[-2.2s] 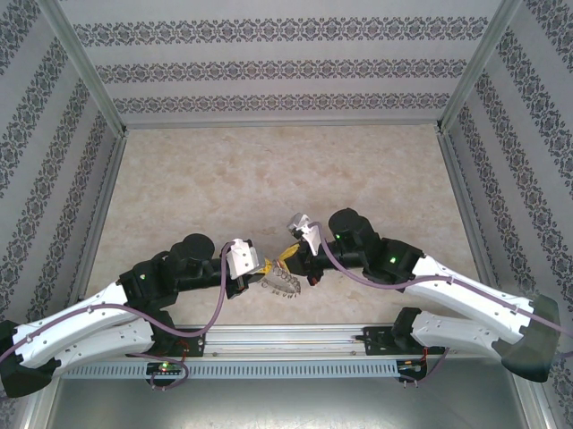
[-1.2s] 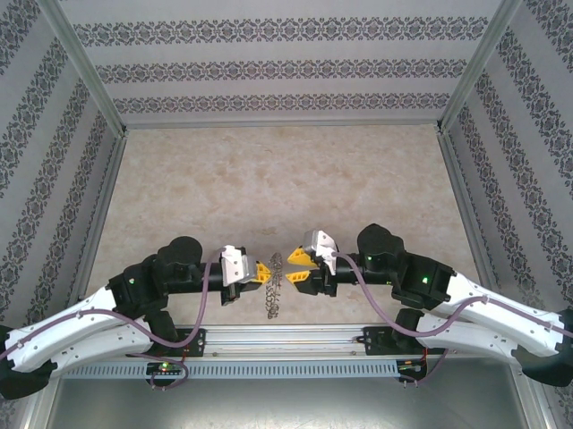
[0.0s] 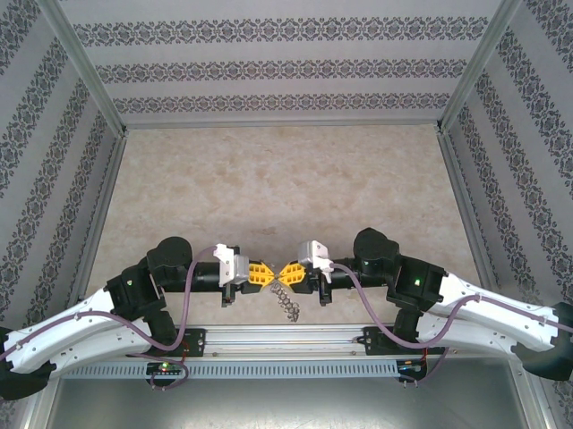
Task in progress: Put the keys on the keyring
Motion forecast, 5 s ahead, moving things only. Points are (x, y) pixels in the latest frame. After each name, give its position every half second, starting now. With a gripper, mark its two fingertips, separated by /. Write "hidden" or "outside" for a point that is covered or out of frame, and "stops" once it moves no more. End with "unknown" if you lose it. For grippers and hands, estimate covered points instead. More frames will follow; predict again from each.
metal disc with keyrings: (283, 290) (282, 288) (281, 285) (280, 285) (280, 286) (280, 287) (280, 287) (280, 288) (276, 286) (271, 285) (279, 291)
robot's left gripper: (274, 278)/(274, 278) (273, 261)/(274, 274) (282, 263)/(284, 277) (285, 269)/(285, 273) (284, 273)/(284, 273) (277, 275)/(277, 276) (277, 276)/(277, 276) (278, 276)/(278, 276) (275, 274)/(275, 274) (276, 274)/(276, 274) (277, 280)/(277, 280)
robot's right gripper: (279, 280)/(279, 279) (288, 274)/(288, 274) (291, 273)/(291, 273) (290, 274)/(290, 273) (289, 276)/(289, 274) (289, 281)/(291, 270) (291, 285)/(293, 273) (285, 279)/(286, 277) (284, 273)/(284, 272) (281, 278)/(282, 268) (291, 286)/(292, 272)

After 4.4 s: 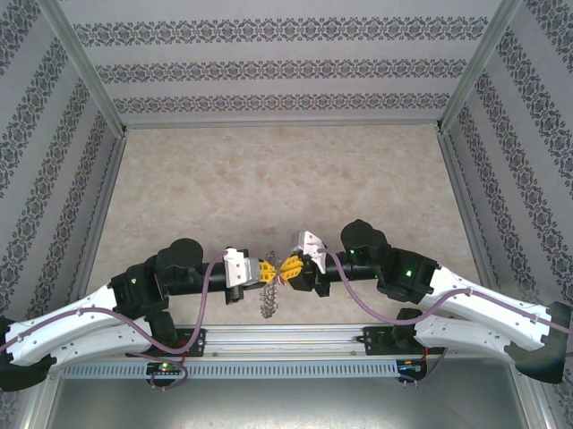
metal disc with keyrings: (269, 284) (277, 290) (285, 294) (289, 291) (286, 286) (285, 282) (285, 292) (283, 292) (282, 289) (286, 284) (285, 283)
small red-headed key: (280, 279) (287, 285) (292, 288) (293, 282) (293, 280) (292, 281) (290, 283) (290, 282) (291, 281) stops
robot's left gripper: (275, 273)/(275, 274) (277, 279)/(277, 279) (284, 281)/(284, 281) (287, 274)/(287, 280) (286, 266)/(287, 276) (286, 272)/(286, 272) (283, 277)/(283, 277) (283, 279)/(283, 279) (285, 264)/(286, 271) stops
robot's right gripper: (281, 276)/(281, 271) (293, 283)/(294, 268) (285, 284)/(286, 273) (290, 278)/(290, 277) (290, 275)/(290, 274) (289, 275)/(290, 274) (288, 280)/(289, 272) (288, 281)/(288, 277) (291, 273)/(291, 273) stops

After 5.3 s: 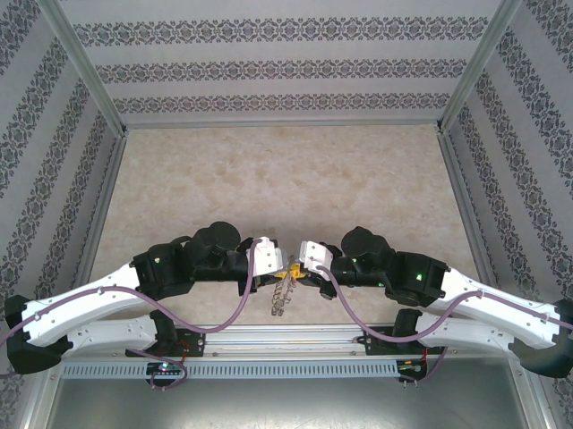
robot's left gripper: (286, 266)/(287, 271) (289, 270)/(289, 271) (284, 273)/(284, 273) (284, 276)/(284, 276) (284, 276)/(284, 276) (285, 276)/(285, 276) (285, 276)/(285, 276) (286, 279)/(286, 279) (289, 278)/(289, 278) (289, 257)/(291, 269) (292, 262)/(293, 271)
robot's right gripper: (291, 272)/(291, 271) (292, 272)/(292, 271) (292, 275)/(293, 270) (292, 282)/(293, 275) (288, 281)/(288, 280) (287, 277)/(287, 276) (297, 284)/(298, 271) (285, 284)/(286, 275) (290, 280)/(290, 279) (297, 273)/(298, 272) (294, 271)/(295, 270)

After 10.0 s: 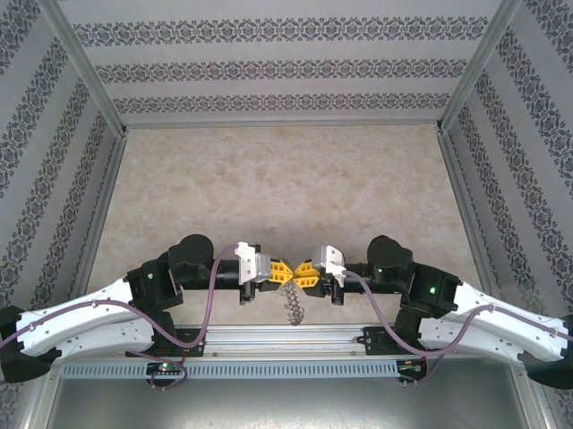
metal disc with keyrings: (289, 292) (291, 293) (292, 293) (290, 290) (288, 288) (289, 291) (290, 293) (286, 288) (270, 260) (294, 241) (303, 234)
small red-headed key: (295, 284) (296, 283) (296, 282) (295, 282) (294, 282) (293, 283) (292, 284) (292, 282) (275, 257) (302, 228) (313, 215)
robot's left gripper: (292, 276)/(292, 276) (293, 276)/(293, 276) (291, 266)/(292, 277) (289, 267)/(290, 280) (289, 276)/(289, 276) (286, 279)/(286, 279) (286, 280)/(286, 280) (285, 275)/(285, 275) (272, 246)/(272, 247) (292, 221)/(292, 221) (314, 208)/(314, 208)
robot's right gripper: (293, 282)/(294, 276) (293, 280)/(294, 278) (295, 280)/(295, 279) (294, 281)/(294, 280) (293, 279)/(293, 278) (293, 282)/(294, 277) (295, 282)/(296, 276) (299, 275)/(302, 263) (308, 260)/(325, 233) (332, 247)/(358, 223) (337, 240)/(367, 218)

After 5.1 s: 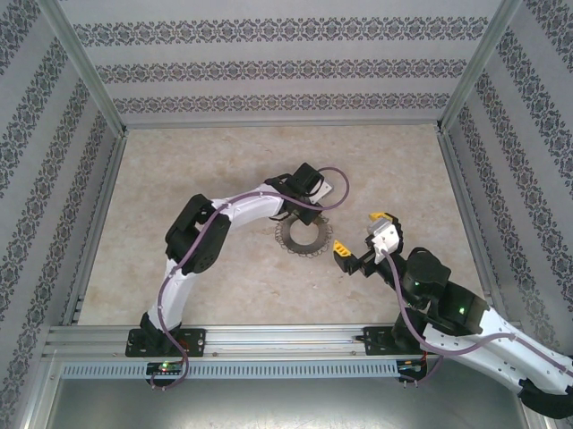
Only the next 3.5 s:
robot's left gripper: (312, 211)/(312, 211) (306, 213)/(314, 220) (258, 212)/(283, 234) (203, 209)/(237, 220) (186, 205)/(220, 210) (172, 200)/(204, 202) stops
robot's right gripper: (336, 240)/(367, 218) (332, 240)/(364, 218) (354, 228)/(391, 216) (377, 220)/(411, 222) (368, 213)/(400, 211) (364, 204)/(395, 201) (372, 192)/(403, 193) (372, 192)/(403, 193)

